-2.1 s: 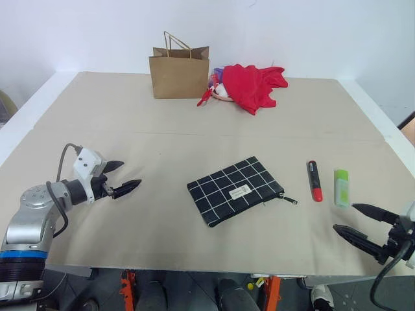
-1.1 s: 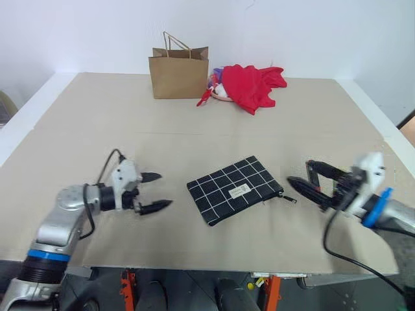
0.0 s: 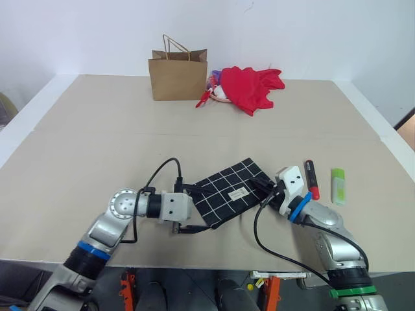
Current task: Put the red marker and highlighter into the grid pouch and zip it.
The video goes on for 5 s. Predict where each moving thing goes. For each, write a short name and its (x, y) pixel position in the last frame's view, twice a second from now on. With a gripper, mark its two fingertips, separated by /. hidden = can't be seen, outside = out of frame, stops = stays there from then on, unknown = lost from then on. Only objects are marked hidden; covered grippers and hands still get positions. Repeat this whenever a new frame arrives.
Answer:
black grid pouch: (233, 192) (233, 194) (231, 194) (231, 194) (231, 191) (228, 186) (222, 183) (220, 187) stops
left gripper: (213, 192)/(211, 227) (219, 200)/(215, 235) (226, 198)/(221, 233) (224, 204)/(215, 238) (231, 200)/(223, 223) (225, 201)/(222, 208) (213, 197)/(212, 201) (205, 199)/(205, 203) (207, 198)/(207, 203) stops
right gripper: (252, 178)/(250, 180) (251, 176)/(248, 179) (250, 176)/(247, 178) (249, 176)/(246, 178) (249, 176)/(246, 178) (249, 177)/(245, 179) (256, 183)/(248, 194) (270, 194)/(256, 221) (266, 201)/(253, 224) (260, 206)/(248, 226) (259, 206)/(249, 225)

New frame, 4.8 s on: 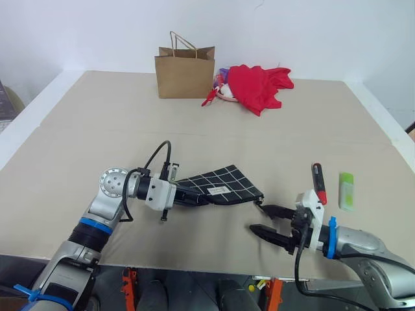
black grid pouch: (221, 187) (223, 189) (224, 190) (227, 193) (228, 192) (231, 192) (231, 190) (230, 187) (235, 186) (239, 182) (239, 186)
black marker with red cap: (315, 181) (315, 181) (315, 181) (315, 181) (315, 181) (315, 181) (315, 181) (315, 181) (319, 182) (316, 181) (302, 172)
left gripper: (209, 199)/(208, 203) (210, 201)/(209, 206) (212, 202)/(211, 207) (214, 203)/(213, 208) (216, 203)/(215, 208) (219, 201)/(218, 206) (218, 198)/(217, 203) (217, 194)/(217, 199) (219, 191)/(218, 195) (223, 185)/(222, 190) (221, 191)/(220, 195)
right gripper: (260, 207)/(249, 227) (258, 204)/(250, 222) (255, 211)/(252, 216) (243, 213)/(241, 216) (231, 216)/(230, 219) (215, 215)/(213, 219) (250, 195)/(243, 202) (306, 171)/(288, 179) (317, 183)/(299, 186) (315, 185)/(308, 188) (306, 174)/(299, 181)

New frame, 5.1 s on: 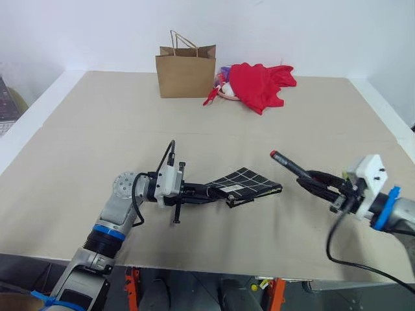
black marker with red cap: (298, 170) (310, 207) (307, 198) (299, 199) (290, 200) hidden hidden hidden hidden hidden hidden
green highlighter: (342, 189) (342, 189) (342, 189) hidden hidden hidden hidden (342, 189) (347, 189) (338, 169) (294, 203)
right gripper: (303, 172)/(296, 179) (317, 204)/(313, 216) (314, 195)/(310, 207) (304, 195)/(301, 207) (294, 196)/(292, 207) (285, 188)/(281, 208) (285, 180)/(278, 209) (332, 174)/(324, 181) (346, 188)/(337, 190) (342, 169)/(328, 174) (295, 197)/(293, 213)

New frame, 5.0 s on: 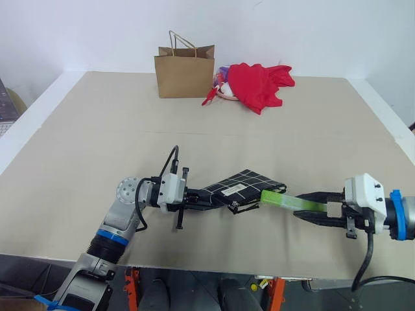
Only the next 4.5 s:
green highlighter: (294, 203) (300, 205) (283, 200) (267, 198) (255, 194) hidden hidden hidden hidden hidden
left gripper: (224, 199)/(224, 203) (224, 199)/(224, 203) (227, 200)/(226, 204) (228, 199)/(227, 204) (227, 199)/(227, 203) (226, 198)/(225, 202) (225, 198)/(224, 202) (226, 197)/(225, 202) (224, 201)/(224, 205) (210, 185)/(214, 216)
right gripper: (295, 197)/(293, 213) (302, 198)/(300, 214) (283, 192)/(284, 208) (267, 189)/(270, 210) (258, 184)/(262, 223) (245, 187)/(248, 224) (236, 200)/(237, 212) (253, 197)/(253, 201) (289, 200)/(289, 204) (308, 180)/(299, 199)

